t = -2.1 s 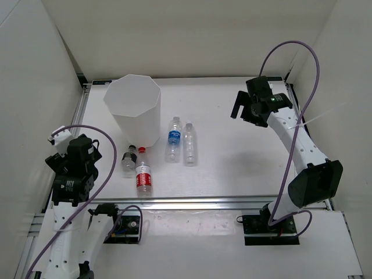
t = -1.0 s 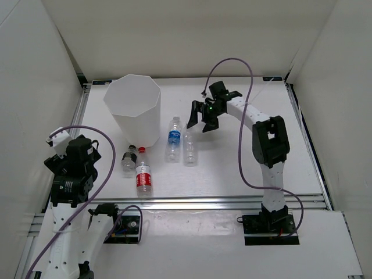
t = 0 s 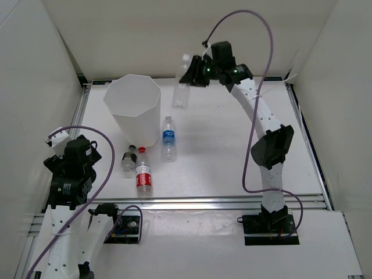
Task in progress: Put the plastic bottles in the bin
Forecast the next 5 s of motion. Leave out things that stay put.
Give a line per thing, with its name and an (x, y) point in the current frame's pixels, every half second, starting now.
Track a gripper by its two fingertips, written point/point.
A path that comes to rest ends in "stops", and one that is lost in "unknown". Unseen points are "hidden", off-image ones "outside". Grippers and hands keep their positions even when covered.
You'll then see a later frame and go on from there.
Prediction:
clear unlabeled bottle: (182, 82) (145, 59) (136, 87) (132, 111) (135, 112) (135, 114) (134, 115) stops
blue-label bottle: (169, 139) (169, 139) (169, 139) (169, 139) (169, 139) (168, 127) (160, 89) (140, 97) (143, 110) stops
robot's left gripper: (66, 167)/(86, 152) (71, 165)/(92, 152) (73, 163)/(94, 150) (74, 165)/(95, 152) (77, 165)/(98, 152) (77, 165)/(97, 152) (78, 166)/(98, 152) (82, 161)/(102, 148) (104, 155)/(124, 150) (113, 155)/(131, 152) (118, 161)/(132, 159)
robot's right gripper: (180, 83)/(186, 84) (143, 60)/(148, 60) (166, 70)/(185, 71) (176, 128)/(190, 133) (162, 129)/(174, 133) (169, 140)/(176, 143) (143, 62)/(152, 60) (140, 89)/(158, 85) (167, 75)/(187, 70) (178, 92)/(197, 86) (190, 88)/(210, 83)

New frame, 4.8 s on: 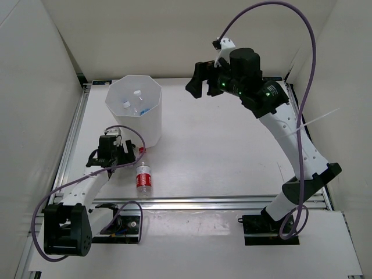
small black-label bottle: (128, 158) (121, 149) (94, 100) hidden hidden hidden hidden hidden hidden hidden hidden
red-label cola bottle: (144, 173) (144, 173) (144, 173) (144, 173) (144, 173) (142, 173) (134, 172) (128, 170) (128, 169) stops
robot's left gripper: (115, 161)/(133, 158) (119, 159)/(128, 157) (90, 114)/(103, 110) (110, 90)/(129, 85) (72, 96)/(97, 88) (51, 136)/(77, 123) (46, 144)/(73, 131) (51, 145)/(78, 133) (52, 151)/(77, 137) (52, 153)/(78, 140) (51, 158)/(77, 145)
robot's right gripper: (187, 87)/(207, 82) (192, 94)/(211, 90) (188, 99)/(206, 97) (186, 98)/(204, 97) (180, 139)/(196, 137) (152, 163)/(167, 161) (134, 176)/(147, 174) (142, 174)/(157, 172) (136, 152)/(152, 160) (134, 174)/(152, 169) (126, 169)/(143, 159)

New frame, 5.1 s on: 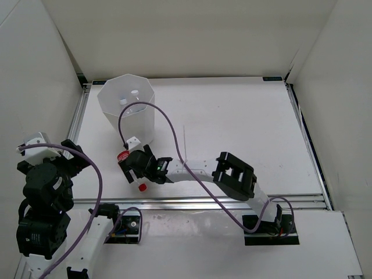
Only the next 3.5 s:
red-label cola bottle: (130, 168) (128, 169) (134, 169) (154, 173) (137, 95) (125, 92) (131, 92) (136, 107)
robot's left gripper: (51, 158)/(78, 146) (52, 161)/(79, 148) (53, 164)/(78, 151) (51, 164)/(76, 150) (56, 165)/(78, 149) (58, 160)/(79, 144) stops
robot's right gripper: (128, 173)/(145, 162) (127, 171)/(138, 163) (131, 174)/(142, 166) (150, 177)/(159, 170) (132, 88)/(145, 82) (123, 90)/(133, 85) (124, 85)/(136, 79) (147, 79)/(166, 76)

